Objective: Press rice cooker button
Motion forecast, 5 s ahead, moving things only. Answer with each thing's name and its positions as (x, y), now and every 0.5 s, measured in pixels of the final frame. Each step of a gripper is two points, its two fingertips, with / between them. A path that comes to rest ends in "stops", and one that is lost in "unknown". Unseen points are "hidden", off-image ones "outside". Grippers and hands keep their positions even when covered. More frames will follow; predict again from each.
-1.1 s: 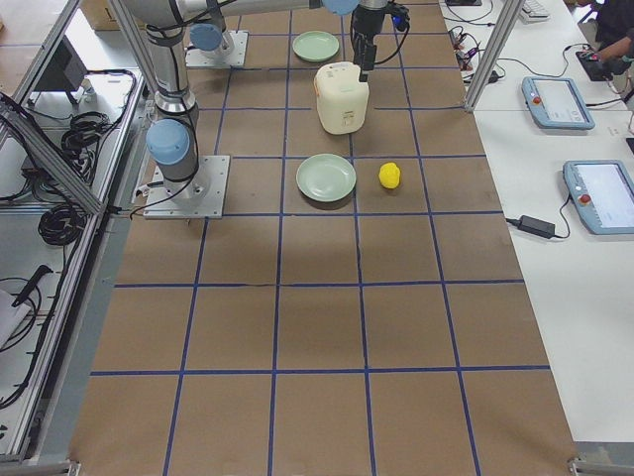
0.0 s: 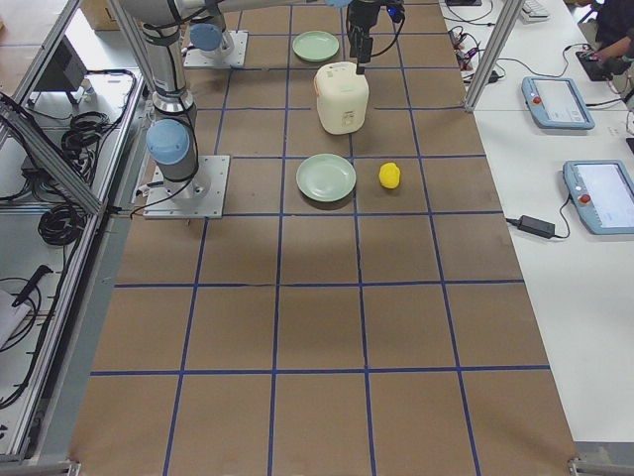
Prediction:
cream rice cooker: (342, 97) (342, 97) (342, 97) (342, 97) (342, 97) (342, 97) (342, 97) (342, 97) (341, 90) (340, 81) (340, 81)
black robot gripper: (360, 73)/(362, 73) (356, 66)/(358, 66) (353, 70)/(356, 70) (350, 75)/(353, 75) (349, 80)/(352, 80) (348, 85)/(351, 85) (348, 88)/(351, 88) (350, 87)/(353, 87) (355, 80)/(358, 80) (360, 71)/(363, 71) (360, 73)/(363, 73)

